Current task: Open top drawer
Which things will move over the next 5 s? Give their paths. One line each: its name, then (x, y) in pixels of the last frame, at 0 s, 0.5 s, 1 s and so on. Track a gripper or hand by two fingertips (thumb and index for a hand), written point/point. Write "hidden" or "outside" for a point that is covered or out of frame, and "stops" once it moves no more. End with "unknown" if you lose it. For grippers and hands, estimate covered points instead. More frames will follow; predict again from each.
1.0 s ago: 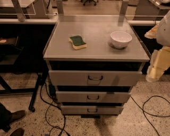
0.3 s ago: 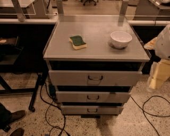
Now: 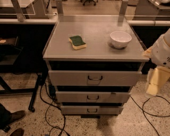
robot gripper with yellow fingers: (149, 96)/(143, 54) (147, 102)/(141, 61) (138, 114)/(133, 78) (135, 116)/(131, 82) (129, 112)/(128, 80) (122, 105)/(124, 76) (119, 99)/(122, 72) (118, 95)/(121, 69) (117, 95)/(120, 69) (114, 93)/(116, 68) (112, 93)/(114, 69)
human hand: outside outside outside outside outside outside (1, 84)/(0, 86) (2, 80)/(0, 83) (3, 77)/(0, 80) (10, 80)/(3, 83) (9, 87)/(2, 88)

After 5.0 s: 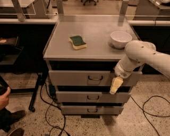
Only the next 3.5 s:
gray top drawer: (95, 72) (95, 73) (95, 76) (95, 82) (96, 84) (96, 85) (96, 87) (96, 91)
robot gripper with yellow fingers: (112, 93)/(114, 69) (112, 98)/(113, 73) (116, 105)/(114, 76) (118, 107)/(116, 79) (125, 112)/(120, 82) (125, 118)/(119, 86) (128, 121)/(121, 90) (146, 132)/(135, 97)

